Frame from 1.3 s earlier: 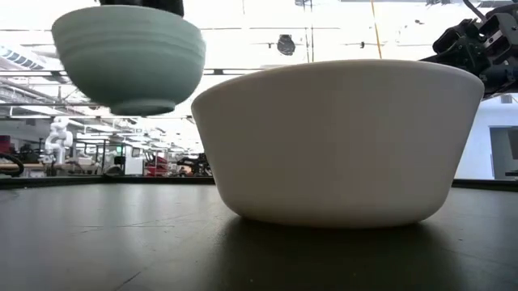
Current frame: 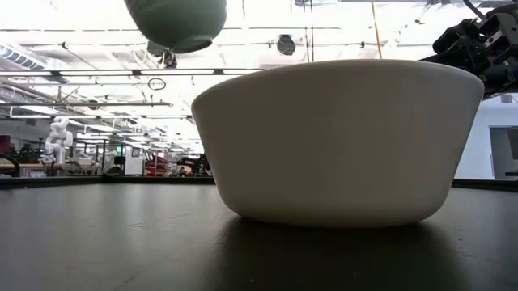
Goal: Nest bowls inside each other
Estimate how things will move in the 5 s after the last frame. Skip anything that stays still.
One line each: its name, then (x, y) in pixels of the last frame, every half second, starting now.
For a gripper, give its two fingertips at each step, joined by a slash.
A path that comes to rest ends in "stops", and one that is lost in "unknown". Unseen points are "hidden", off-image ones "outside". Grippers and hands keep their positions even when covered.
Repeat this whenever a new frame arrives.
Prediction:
green ribbed bowl: (175, 6) (212, 9) (248, 12) (282, 15) (289, 19) (289, 25) hidden hidden hidden hidden hidden
left gripper: (170, 0)/(173, 6) (202, 5)/(206, 11) (235, 9)/(238, 15) (265, 15)/(267, 21) (273, 20)/(274, 25) (274, 26)/(275, 32) (277, 49)/(278, 55) (280, 77)/(281, 81) (284, 99)/(285, 103) (287, 102)/(287, 106) (289, 99)/(290, 103)

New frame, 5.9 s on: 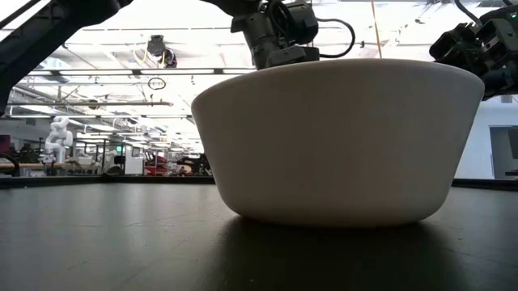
left gripper: (290, 99)/(291, 107) (287, 92)/(288, 101) (280, 65)/(287, 53) outside outside (183, 0)/(193, 0) (168, 40)/(154, 24) (159, 32)/(145, 15) (154, 38)/(140, 21) (148, 50)/(134, 34) (141, 66)/(126, 51)

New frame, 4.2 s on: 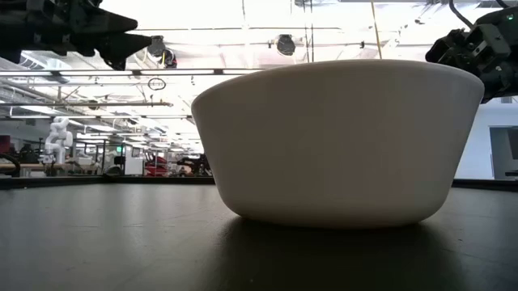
left gripper: (152, 40)/(138, 23) (145, 56)/(131, 41) (138, 72)/(123, 58) (134, 85)/(117, 72) (132, 92)/(116, 80) (134, 97)/(117, 85) (134, 97)/(117, 85) (134, 97)/(117, 85) (133, 96)/(116, 84) (131, 95)/(112, 81) (130, 97)/(111, 83)
right gripper: (406, 82)/(413, 91) (407, 81)/(413, 90) (407, 80)/(413, 89) (407, 79)/(414, 89) (407, 80)/(414, 90) (406, 67)/(413, 78) (396, 55)/(403, 68) (381, 65)/(391, 76) (352, 61)/(363, 72) (342, 61)/(353, 71) (353, 28)/(342, 44)

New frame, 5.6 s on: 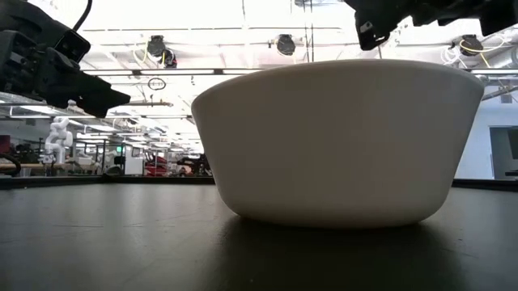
smooth white bowl: (338, 143) (338, 143) (338, 143) (336, 143) (328, 142) (325, 141) (325, 141) (325, 141) (325, 141) (338, 135) (305, 125)
left gripper: (130, 99)/(112, 86) (130, 99)/(112, 86) (130, 99)/(112, 86) (130, 99)/(112, 86) (130, 99)/(112, 86) (128, 96)/(107, 83) (127, 95)/(106, 81) (126, 95)/(105, 81) (126, 95)/(105, 81) (124, 93)/(103, 80) (122, 92)/(102, 78)
right gripper: (364, 47)/(344, 0) (389, 55)/(359, 14) (413, 62)/(375, 28) (433, 74)/(385, 47) (433, 100)/(373, 85) (429, 113)/(368, 104) (428, 115)/(368, 105) (416, 113)/(368, 105) (419, 102)/(373, 91) (418, 115)/(393, 109) (401, 89)/(384, 85)

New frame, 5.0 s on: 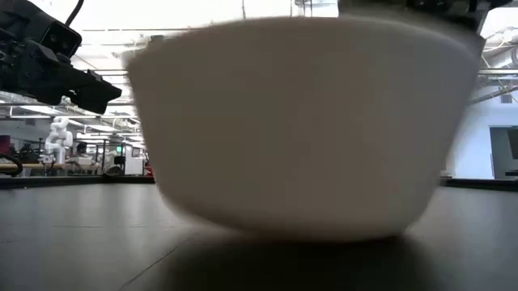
smooth white bowl: (305, 125) (366, 51) (417, 45) (465, 55) (490, 84) (498, 118) (508, 119) (514, 121) (512, 126) stops
right gripper: (401, 89)/(384, 85) (438, 28)/(422, 24) (463, 24)/(447, 20) (485, 33)/(469, 30) (495, 61)/(479, 58) (498, 94)/(482, 90) (503, 106)/(487, 102) (507, 115)/(478, 110) (509, 117)/(457, 113) (514, 70)/(451, 71) (499, 21)/(445, 21)

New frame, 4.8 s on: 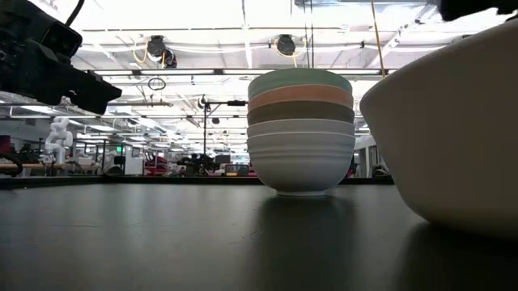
smooth white bowl: (512, 127) (512, 127) (512, 127) (512, 127) (512, 127) (512, 127) (511, 123) (510, 103) (493, 71) (419, 5) (371, 2)
right gripper: (514, 12)/(453, 19) (478, 34)/(431, 23) (471, 23)/(437, 0) (510, 53)/(465, 40) (515, 57)/(439, 38) (514, 82)/(453, 75) (510, 103)/(470, 99) (502, 93)/(475, 89) (485, 69)/(469, 65) (441, 4)/(429, 0) outside

